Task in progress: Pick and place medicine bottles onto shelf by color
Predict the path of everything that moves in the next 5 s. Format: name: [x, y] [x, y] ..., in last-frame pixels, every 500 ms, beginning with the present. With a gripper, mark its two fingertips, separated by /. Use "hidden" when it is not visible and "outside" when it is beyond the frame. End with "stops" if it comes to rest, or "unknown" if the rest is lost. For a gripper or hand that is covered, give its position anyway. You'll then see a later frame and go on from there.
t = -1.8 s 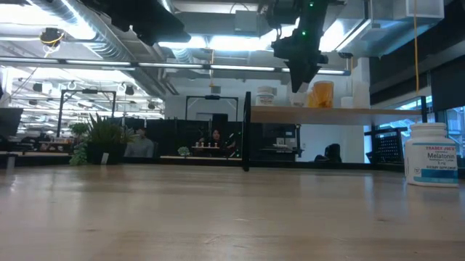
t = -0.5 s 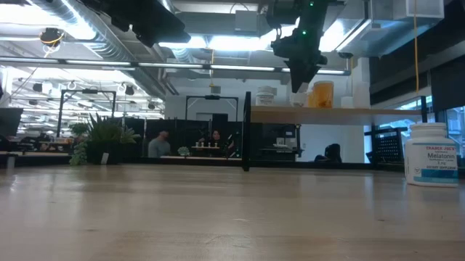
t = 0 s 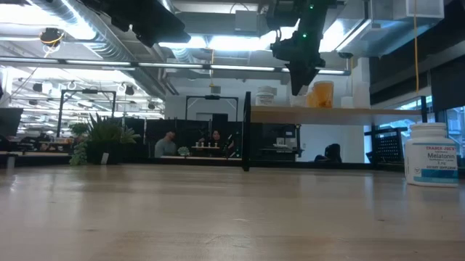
robot's left gripper: [190, 39]/[184, 29] [190, 39]/[184, 29] [190, 39]/[184, 29] [190, 39]/[184, 29] [190, 39]/[184, 29] [188, 43]/[182, 33] [157, 25]/[145, 13] [41, 2]/outside outside outside outside
robot's right gripper: [294, 90]/[299, 90] [293, 91]/[299, 91] [294, 91]/[299, 90] [294, 90]/[299, 88] [294, 68]/[297, 68] [309, 47]/[307, 48] [320, 17]/[315, 20] outside outside outside outside

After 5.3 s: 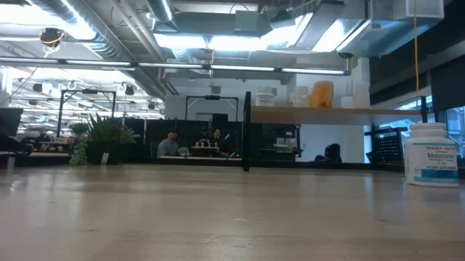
clear pill bottle with white cap: hidden hidden hidden hidden hidden hidden hidden hidden hidden [36, 126] [143, 123]
robot's left gripper: outside outside outside outside outside outside outside outside outside [20, 152]/outside [161, 143]/[147, 145]

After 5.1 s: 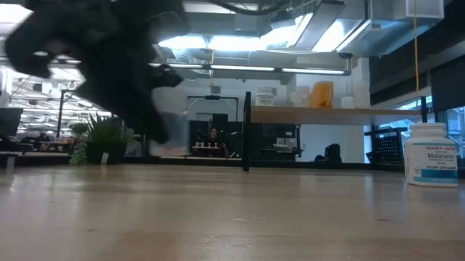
clear pill bottle with white cap: [170, 123] [216, 116] [218, 136] [220, 150] [219, 154] stops
robot's left gripper: [177, 141]/[166, 142] [223, 130]/[217, 131] [228, 159]/[221, 162] [226, 160]/[219, 164] [223, 171]/[217, 175] [224, 173]/[214, 179] [216, 133]/[206, 134] [180, 87]/[163, 78] [123, 53]/[99, 37] [85, 35]/[46, 9] [66, 1]/outside

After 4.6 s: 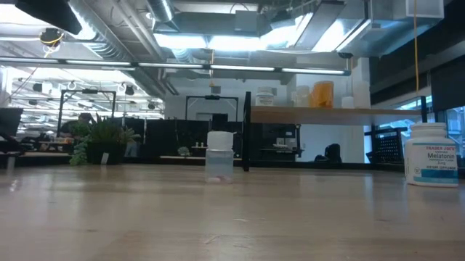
clear pill bottle with white cap: [219, 157] [219, 157] [219, 157] [219, 157] [219, 157] [220, 157] [220, 156] [215, 140] [215, 92] [236, 63] [257, 35]
robot's left gripper: [79, 32]/[35, 3] outside outside outside outside outside outside outside outside outside [87, 2]/outside
robot's right gripper: outside outside [234, 58]/[223, 69] [222, 106]/[213, 110] [225, 129]/[214, 130] [221, 144]/[213, 143] [217, 142]/[214, 143] [209, 130]/[207, 132] [208, 62]/[205, 70] [233, 2]/[229, 16] outside

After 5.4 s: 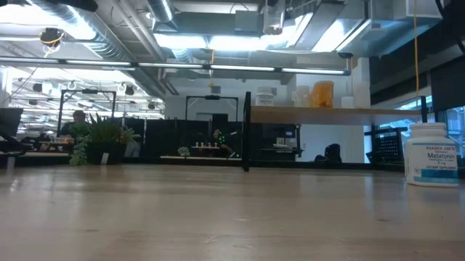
clear pill bottle with white cap: [274, 12] [303, 15] [299, 57] [300, 77] [301, 81] [302, 81] [302, 82] [300, 84] [301, 91] [301, 94] [301, 96]
robot's left gripper: [95, 8]/outside [95, 8]/outside [95, 8]/outside [106, 15]/outside [108, 16]/outside [108, 16]/outside [107, 17]/outside stops
robot's right gripper: outside/[270, 6] outside/[299, 4] [293, 45]/[299, 49] [293, 69]/[300, 72] [297, 72]/[304, 73] [297, 72]/[303, 72] [296, 72]/[303, 71] [293, 71]/[299, 72] [295, 81]/[300, 81] [295, 86]/[300, 86] [294, 87]/[301, 86]

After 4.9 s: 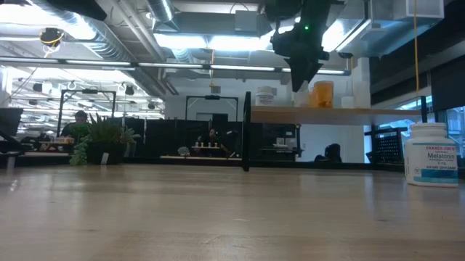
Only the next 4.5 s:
robot's left gripper: [105, 18]/outside [104, 18]/outside [104, 18]/outside [104, 18]/outside [103, 18]/outside [109, 23]/[91, 1] stops
robot's right gripper: [294, 87]/[301, 86] [295, 86]/[301, 85] [291, 78]/[298, 77] [314, 47]/[321, 45] [354, 44]/[364, 43] [375, 56]/[375, 56] [386, 78]/[386, 78] [372, 69]/[372, 69] [358, 74]/[358, 74] [363, 91]/[363, 91]

